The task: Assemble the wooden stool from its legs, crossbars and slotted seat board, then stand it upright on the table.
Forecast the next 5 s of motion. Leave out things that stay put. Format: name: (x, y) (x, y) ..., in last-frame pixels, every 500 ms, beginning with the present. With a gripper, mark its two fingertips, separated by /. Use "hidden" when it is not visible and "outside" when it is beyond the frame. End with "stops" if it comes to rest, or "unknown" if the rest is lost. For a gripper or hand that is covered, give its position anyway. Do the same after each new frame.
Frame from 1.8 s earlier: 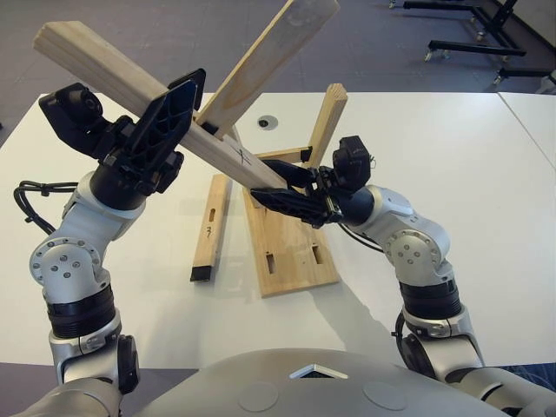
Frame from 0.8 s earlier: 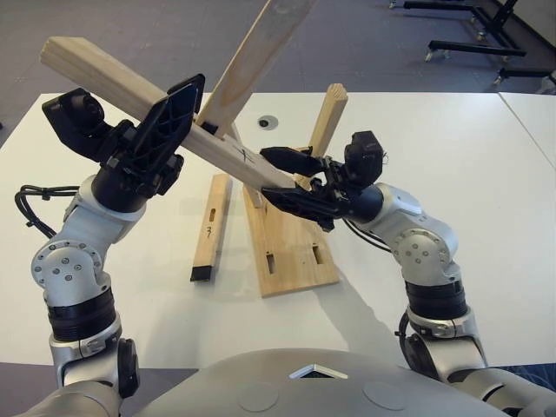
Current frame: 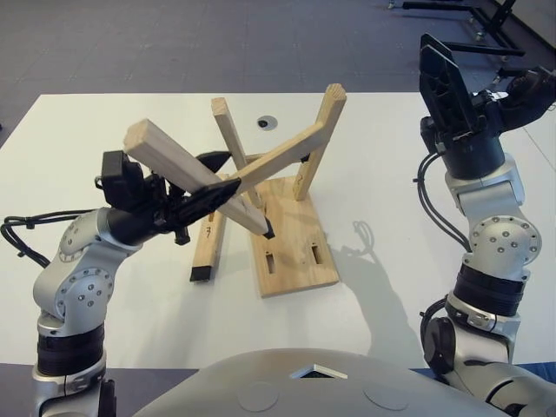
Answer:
slotted wooden seat board: (288, 234) (288, 234) (286, 229) (284, 224) (282, 220) stops
wooden leg marked 4: (197, 178) (220, 216) (223, 216) (227, 215) (230, 216) (232, 219) (234, 221) (234, 221) (236, 221) (241, 220) (246, 220)
plain wooden crossbar: (277, 158) (284, 199) (285, 200) (285, 202) (287, 205) (291, 210) (294, 214) (294, 214) (295, 214) (299, 215) (301, 216)
pale wooden leg: (237, 153) (237, 153) (235, 149) (232, 145) (231, 141) (232, 138) stops
wooden leg with pen mark: (320, 142) (320, 142) (315, 137) (311, 132) (309, 129) stops
wooden crossbar with black tape: (279, 158) (279, 158) (276, 153) (272, 149) (271, 145) stops
left gripper: (242, 180)/(231, 154) (253, 215)/(245, 193) (257, 217)/(249, 194) (261, 219)/(254, 196) (261, 230)/(252, 200) (255, 253)/(243, 211) (236, 245)/(218, 197) (203, 204)/(186, 158) (202, 192)/(183, 153) (215, 206)/(190, 174) (223, 217)/(195, 194)
right gripper: (425, 47)/(425, 35) (400, 74)/(404, 62) (394, 74)/(398, 62) (387, 73)/(392, 62) (380, 75)/(385, 64) (372, 80)/(378, 68) (367, 85)/(374, 74) (369, 86)/(376, 75) (369, 86)/(376, 74) stops

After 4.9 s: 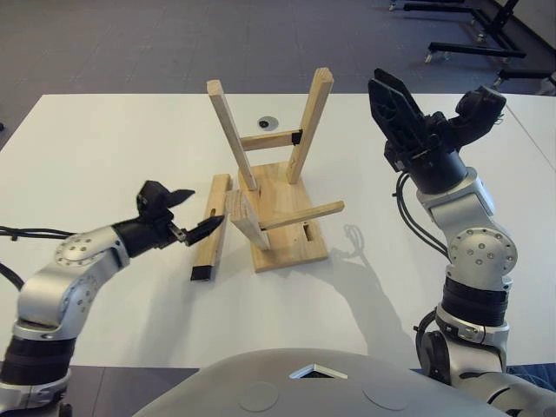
wooden leg marked 3: (211, 228) (205, 224) (198, 221) (221, 160) (251, 86) (277, 69) (298, 86) (330, 84) (400, 94) (429, 131) (408, 157)
left gripper: (225, 216)/(195, 191) (217, 222)/(192, 205) (209, 227)/(188, 218) (222, 186)/(202, 170) (240, 134)/(219, 107) (255, 129)/(236, 98) (266, 149)/(250, 118) (261, 145)/(249, 114) (238, 152)/(222, 113) (255, 199)/(232, 155) (256, 207)/(232, 168)
right gripper: (371, 80)/(377, 69) (363, 90)/(373, 75) (356, 100)/(368, 81) (358, 74)/(358, 56) (363, 39)/(347, 23) (331, 53)/(311, 25) (294, 73)/(279, 38) (332, 39)/(313, 21) (397, 56)/(384, 44) (395, 126)/(399, 105) (374, 157)/(381, 134)

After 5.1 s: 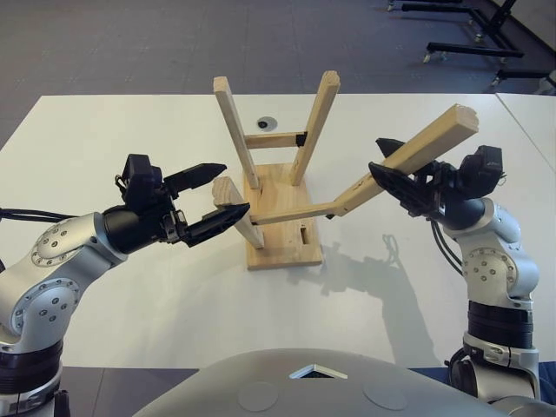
slotted wooden seat board: (280, 216) (275, 214) (274, 213) (273, 213) (271, 215) (263, 215) (269, 213) (268, 210) stops
wooden leg marked 4: (237, 212) (225, 202) (222, 200) (222, 200) (218, 202) (209, 202) (217, 196) (214, 191) stops
plain wooden crossbar: (296, 213) (282, 210) (280, 209) (278, 209) (275, 213) (267, 214) (273, 209) (269, 205) stops
wooden leg marked 3: (402, 162) (360, 195) (347, 198) (346, 203) (337, 208) (323, 208) (327, 205) (324, 203) stops
pale wooden leg: (236, 132) (239, 127) (240, 125) (240, 125) (239, 127) (229, 127) (239, 125) (239, 121) stops
left gripper: (250, 205)/(227, 167) (238, 196)/(215, 162) (235, 193)/(214, 158) (235, 194)/(213, 159) (236, 196)/(215, 162) (253, 206)/(232, 169) (256, 192)/(228, 158) (259, 207)/(230, 183) (256, 192)/(228, 174) stops
right gripper: (368, 163)/(376, 140) (332, 199)/(334, 175) (319, 204)/(321, 180) (315, 215)/(317, 189) (307, 223)/(308, 195) (294, 222)/(295, 195) (297, 219)/(299, 193) (294, 216)/(296, 190) stops

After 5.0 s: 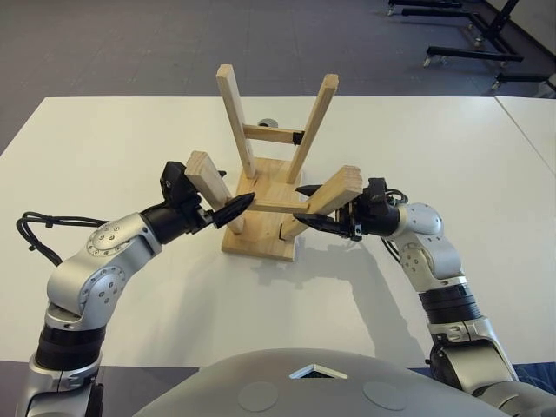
slotted wooden seat board: (264, 209) (263, 209) (253, 213) (248, 218) (244, 223) (241, 227) (240, 228) (238, 231) (235, 236) (235, 237) (235, 241)
wooden leg marked 4: (214, 191) (211, 191) (192, 199) (184, 210) (176, 222) (170, 231) (171, 231) (168, 236) (157, 254) (157, 256) (157, 259)
plain wooden crossbar: (269, 205) (267, 205) (251, 211) (245, 218) (239, 226) (235, 232) (236, 233) (234, 236) (228, 245) (227, 248) (226, 253)
wooden leg marked 3: (323, 202) (321, 201) (306, 205) (303, 209) (299, 213) (296, 217) (296, 218) (295, 221) (295, 224) (295, 226) (295, 232)
pale wooden leg: (236, 121) (234, 120) (215, 124) (206, 129) (197, 135) (190, 140) (191, 141) (185, 144) (168, 155) stops
wooden leg with pen mark: (314, 128) (311, 127) (296, 128) (288, 131) (280, 133) (274, 136) (275, 137) (270, 139) (253, 139) (254, 141) (258, 145)
wooden crossbar with black tape: (274, 135) (271, 133) (255, 136) (248, 141) (240, 146) (235, 150) (236, 150) (231, 153) (213, 158) (214, 160) (216, 163)
left gripper: (255, 194)/(227, 172) (250, 190)/(222, 167) (239, 183)/(214, 161) (246, 197)/(231, 167) (254, 210)/(249, 173) (260, 222)/(264, 178) (263, 227)/(265, 183) (259, 236)/(261, 194) (249, 256)/(251, 214) (258, 238)/(257, 195) (260, 247)/(258, 204)
right gripper: (293, 215)/(295, 189) (290, 214)/(293, 189) (276, 221)/(277, 193) (272, 227)/(272, 198) (268, 233)/(267, 203) (265, 237)/(263, 208) (266, 238)/(264, 209) (265, 242)/(263, 212) (263, 247)/(260, 217) (263, 250)/(260, 218) (263, 256)/(258, 224)

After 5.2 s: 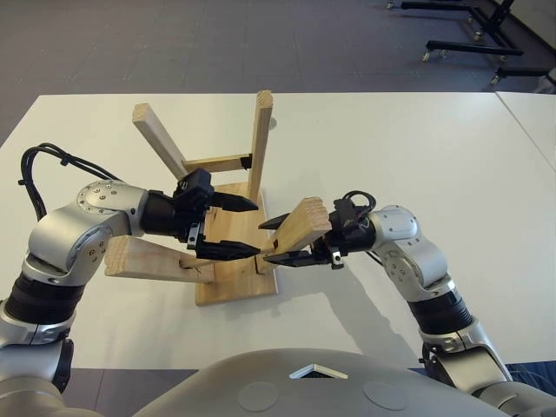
slotted wooden seat board: (235, 242) (230, 245) (228, 248) (215, 255) (214, 256) (216, 255) (217, 255) (218, 255) (218, 255) (223, 250) (232, 242)
wooden leg marked 4: (157, 261) (153, 268) (152, 274) (139, 282) (139, 281) (144, 281) (149, 281) (149, 281) (150, 282) (159, 273) (174, 256)
plain wooden crossbar: (226, 255) (222, 262) (221, 266) (210, 269) (210, 268) (214, 267) (217, 266) (218, 266) (219, 266) (226, 260) (236, 248)
wooden leg marked 3: (295, 234) (289, 242) (287, 241) (274, 243) (274, 242) (277, 240) (280, 238) (281, 238) (281, 238) (288, 233) (295, 224)
pale wooden leg: (170, 158) (166, 161) (161, 166) (144, 175) (141, 176) (141, 176) (142, 176) (142, 176) (142, 176) (149, 171) (165, 163)
wooden leg with pen mark: (260, 147) (254, 151) (247, 154) (230, 158) (229, 158) (230, 158) (231, 157) (231, 157) (231, 157) (237, 154) (250, 147)
wooden crossbar with black tape: (217, 164) (212, 167) (205, 170) (190, 177) (189, 177) (190, 177) (191, 177) (191, 177) (191, 177) (197, 173) (210, 165)
left gripper: (261, 251)/(259, 208) (264, 260)/(261, 217) (268, 261)/(261, 219) (231, 190)/(213, 148) (89, 199)/(74, 167) (79, 233)/(68, 196) (108, 268)/(101, 222) (112, 275)/(107, 228) (116, 283)/(114, 234) (128, 272)/(125, 226) (147, 251)/(141, 209)
right gripper: (263, 258)/(258, 227) (258, 268)/(253, 235) (255, 268)/(248, 238) (246, 271)/(237, 241) (246, 270)/(237, 240) (249, 268)/(241, 239) (253, 266)/(244, 237) (254, 266)/(245, 237) (254, 266)/(245, 237) (260, 260)/(251, 232) (268, 250)/(259, 223)

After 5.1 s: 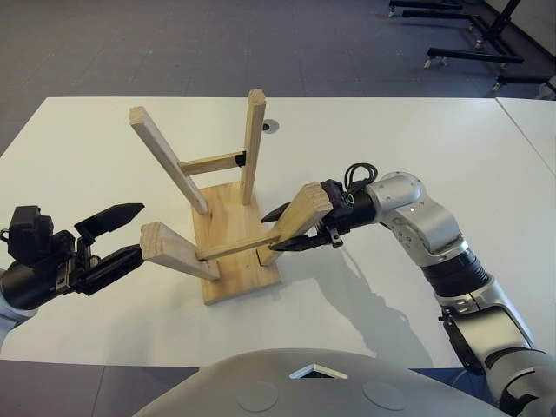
slotted wooden seat board: (234, 241) (249, 222) (257, 223) (264, 224) (271, 224) (271, 224) (271, 224) (271, 224) (272, 222) (273, 220) (266, 217)
wooden leg marked 4: (177, 252) (196, 222) (205, 222) (214, 222) (223, 222) (223, 222) (223, 222) (223, 221) (222, 217) (221, 214) (202, 196)
plain wooden crossbar: (238, 246) (252, 222) (261, 224) (269, 226) (278, 228) (278, 228) (278, 228) (278, 227) (276, 226) (275, 225) (251, 218)
wooden leg marked 3: (296, 222) (307, 203) (317, 207) (327, 211) (337, 215) (337, 215) (337, 215) (337, 215) (335, 218) (333, 220) (299, 223)
pale wooden leg: (169, 161) (196, 141) (206, 140) (217, 140) (227, 139) (227, 139) (227, 139) (228, 138) (234, 135) (239, 131) (247, 126)
wooden leg with pen mark: (253, 146) (276, 133) (287, 134) (298, 135) (308, 136) (308, 136) (308, 136) (309, 135) (315, 135) (320, 135) (323, 142)
wooden crossbar with black tape: (213, 163) (237, 147) (247, 147) (257, 147) (268, 148) (268, 148) (268, 148) (269, 147) (274, 146) (279, 144) (282, 144)
left gripper: (151, 247)/(144, 205) (174, 208)/(165, 177) (178, 201)/(168, 170) (183, 193)/(170, 163) (188, 186)/(173, 156) (186, 159)/(167, 124) (180, 112)/(164, 79) (166, 21)/(177, 9) (190, 76)/(185, 53) (215, 131)/(194, 98) (209, 174)/(186, 137)
right gripper: (269, 248)/(261, 221) (280, 227)/(275, 201) (288, 230)/(282, 198) (296, 233)/(290, 195) (304, 235)/(298, 193) (330, 224)/(311, 155) (374, 203)/(342, 99) (469, 145)/(424, 0) (467, 90)/(430, 0) (465, 35)/(435, 0) (414, 38)/(415, 20)

